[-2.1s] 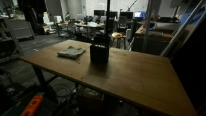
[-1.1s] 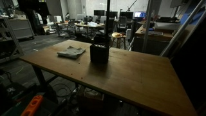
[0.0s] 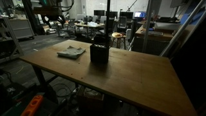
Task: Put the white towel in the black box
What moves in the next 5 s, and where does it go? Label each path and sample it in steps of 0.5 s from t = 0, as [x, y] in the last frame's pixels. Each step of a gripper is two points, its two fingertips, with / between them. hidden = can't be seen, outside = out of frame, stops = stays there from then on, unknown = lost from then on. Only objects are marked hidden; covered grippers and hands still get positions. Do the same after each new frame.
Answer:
white towel: [71, 52] [71, 52] [71, 52] [71, 53] [71, 53] [69, 54] [67, 55] [62, 55] [60, 50] [67, 40] [80, 31]
gripper: [63, 28]/[52, 28] [74, 36]/[63, 37] [76, 42]/[66, 43] [78, 47]/[68, 47] [79, 54]/[70, 53] [77, 56]/[68, 55] [72, 57]/[68, 57] [64, 56]/[64, 56] [58, 49]/[58, 49] [62, 40]/[62, 40] [79, 30]/[79, 30]

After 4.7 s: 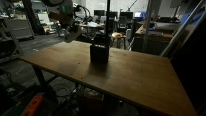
white towel: [73, 34] [87, 28] [95, 28] [100, 34] [101, 40] [99, 42] [97, 44] [98, 46] stops
gripper: [69, 34]/[69, 34] [85, 28]/[85, 28] [94, 28]/[94, 28] [99, 34]/[99, 34] [104, 40]/[104, 40] [102, 43]/[101, 43] [98, 44]/[98, 44] [100, 46]/[100, 46] [101, 47]/[101, 47] [98, 46]/[97, 46] [96, 46]/[96, 46]

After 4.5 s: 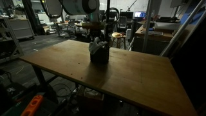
gripper: [97, 46]/[97, 46] [97, 46]/[96, 46] [101, 48]/[101, 48] [98, 48]/[98, 48] [97, 48]/[97, 48] [97, 49]/[97, 49] [97, 49]/[97, 49] [100, 50]/[95, 49] [103, 47]/[93, 45] [104, 43]/[93, 41] [102, 40]/[95, 39]

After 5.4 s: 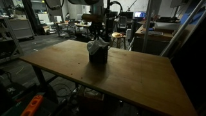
gripper: [98, 40]/[96, 40] [96, 42]/[95, 41] [96, 43]/[96, 43] [96, 44]/[96, 44] [96, 46]/[95, 46] [96, 48]/[95, 47] [95, 50]/[95, 50] [95, 53]/[94, 53] [94, 54]/[94, 54] [95, 53]/[94, 53] [97, 46]/[96, 46]

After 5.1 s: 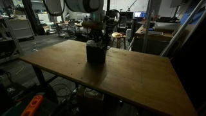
gripper: [97, 46]/[96, 46] [96, 43]/[95, 43] [96, 41]/[95, 41] [97, 39]/[96, 39] [99, 43]/[92, 42] [101, 43]/[90, 41] [100, 43]/[89, 41] [100, 43]/[88, 41] [99, 45]/[88, 43] [96, 46]/[91, 45] [94, 46]/[93, 46]

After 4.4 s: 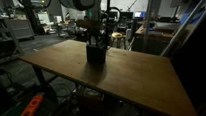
white towel: [95, 46] [95, 46] [95, 46] [94, 46] [94, 46] [94, 46] [94, 46] [94, 47] [94, 49] stops
gripper: [97, 46]/[91, 45] [94, 46]/[93, 46] [94, 44]/[93, 44] [93, 43]/[92, 43] [93, 46]/[92, 46] [93, 46]/[92, 45] [93, 44]/[92, 43] [94, 44]/[93, 44] [93, 47]/[93, 47] [92, 51]/[91, 51] [92, 51]/[91, 51]

